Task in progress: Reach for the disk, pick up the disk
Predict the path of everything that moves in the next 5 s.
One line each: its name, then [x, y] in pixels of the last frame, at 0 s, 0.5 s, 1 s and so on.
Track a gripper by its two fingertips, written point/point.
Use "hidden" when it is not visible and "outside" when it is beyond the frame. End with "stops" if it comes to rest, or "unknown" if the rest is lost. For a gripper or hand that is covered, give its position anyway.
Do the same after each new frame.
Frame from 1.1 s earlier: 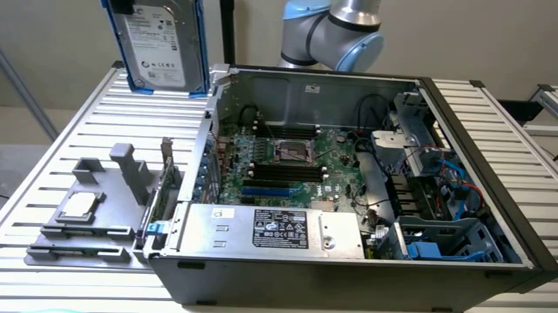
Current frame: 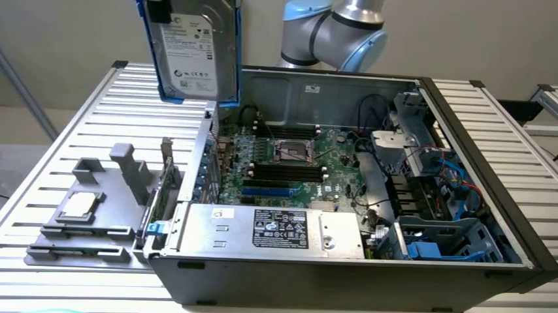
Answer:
hard drive in blue caddy: [193, 40] [210, 44] [228, 49] [248, 54] [268, 59] [288, 64] [308, 69] [329, 74] [349, 79] [370, 84] [390, 92]
robot gripper: [160, 21]/[163, 15] [179, 26]/[181, 20] [197, 30]/[199, 24] [218, 36]/[219, 29] [238, 41]/[240, 34] [259, 46]/[260, 39] [280, 52]/[281, 45] [301, 57]/[301, 50] [323, 62]/[322, 55] [344, 68]/[343, 61] [366, 76]/[364, 69]

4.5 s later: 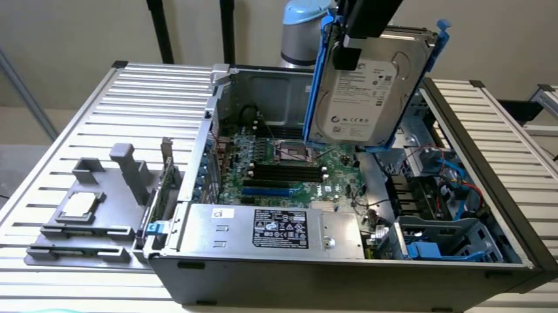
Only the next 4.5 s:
hard drive in blue caddy: [370, 84] [390, 92] [410, 100] [430, 107] [450, 115] [466, 122] [480, 130] [492, 134] [503, 139] [514, 144]
robot gripper: [344, 68]/[343, 61] [366, 76]/[364, 69] [388, 84]/[385, 76] [410, 92]/[407, 84] [432, 99]/[428, 92] [452, 108]/[448, 100] [471, 116]/[466, 108] [487, 121]/[481, 112] [504, 126]/[497, 117] [520, 130]/[513, 122]

